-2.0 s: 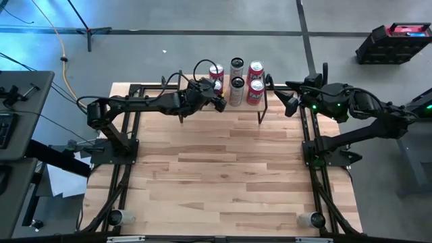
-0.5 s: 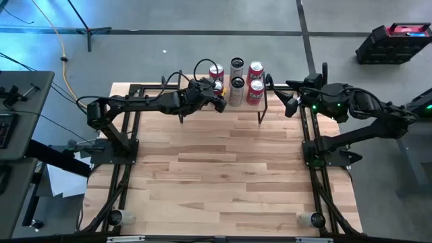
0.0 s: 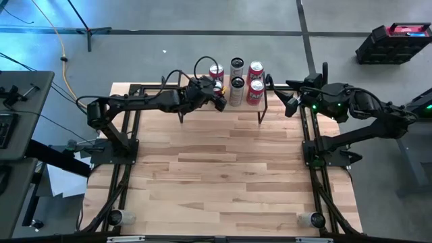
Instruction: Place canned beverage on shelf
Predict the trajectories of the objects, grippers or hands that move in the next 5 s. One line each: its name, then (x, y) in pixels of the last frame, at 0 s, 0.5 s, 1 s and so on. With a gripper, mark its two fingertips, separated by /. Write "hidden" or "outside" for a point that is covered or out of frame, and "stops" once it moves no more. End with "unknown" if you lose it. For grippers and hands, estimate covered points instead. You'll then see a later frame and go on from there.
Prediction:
robot's left gripper: (211, 83)/(224, 92) (211, 82)/(223, 90) (206, 74)/(219, 82) (202, 69)/(213, 80) (206, 78)/(215, 92) (209, 90)/(218, 101) (210, 99)/(221, 110) (209, 100)/(219, 114) (209, 99)/(217, 114) (209, 97)/(218, 111) (209, 97)/(217, 111)
robot's right gripper: (275, 91)/(285, 82) (275, 90)/(285, 82) (275, 88)/(285, 80) (266, 92)/(277, 83) (256, 107)/(264, 96) (266, 150)/(270, 137) (291, 191)/(293, 175) (318, 227)/(321, 208) (322, 231)/(328, 211) (321, 231)/(326, 211) (315, 231)/(321, 212)

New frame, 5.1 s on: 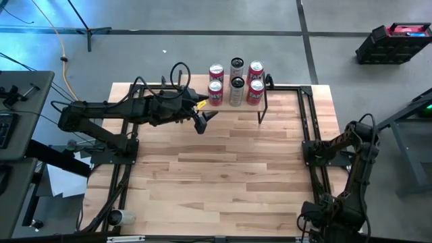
robot's left gripper: (209, 97)/(217, 111) (209, 96)/(217, 111) (208, 96)/(216, 111) (202, 103)/(209, 118) (197, 113)/(204, 128) (172, 126)/(180, 139) (160, 129)/(167, 143) (152, 122)/(161, 134) (156, 118)/(165, 130) (156, 118)/(165, 130) (172, 119)/(178, 135)
robot's right gripper: (314, 233)/(320, 214) (312, 227)/(316, 215) (291, 214)/(294, 201) (267, 186)/(272, 176) (251, 161)/(254, 150) (235, 147)/(234, 135) (224, 145)/(223, 134) (220, 147)/(219, 136) (217, 145)/(217, 133) (217, 148)/(217, 132) (225, 139)/(228, 122)

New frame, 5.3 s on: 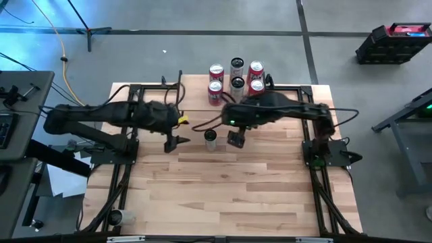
slim silver can with black top: (211, 140) (211, 140) (211, 140) (211, 140) (211, 140) (210, 140) (203, 126) (194, 109) (188, 82) (190, 74) (193, 75)
robot's left gripper: (189, 123)/(190, 139) (211, 118)/(209, 134) (215, 128)/(211, 142) (214, 128)/(211, 142) (214, 130)/(210, 144) (215, 130)/(212, 143) (212, 130)/(210, 140) (193, 99)/(194, 111) (183, 67)/(186, 78) (189, 64)/(191, 74) (193, 68)/(195, 78)
robot's right gripper: (230, 134)/(237, 116) (235, 131)/(247, 115) (235, 140)/(248, 125) (235, 140)/(248, 125) (235, 140)/(248, 125) (234, 139)/(248, 124) (235, 138)/(248, 122) (234, 133)/(249, 118) (233, 121)/(249, 109) (234, 121)/(249, 107) (234, 116)/(249, 102)

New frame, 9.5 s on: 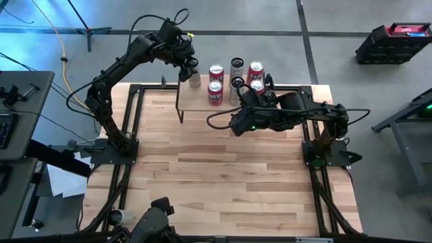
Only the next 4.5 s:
robot's left gripper: (192, 60)/(196, 72) (192, 60)/(196, 73) (192, 57)/(196, 70) (192, 50)/(197, 65) (188, 51)/(192, 68) (181, 64)/(179, 83) (164, 98)/(151, 118) (152, 122)/(136, 140) (145, 135)/(137, 150) (144, 164)/(143, 179)

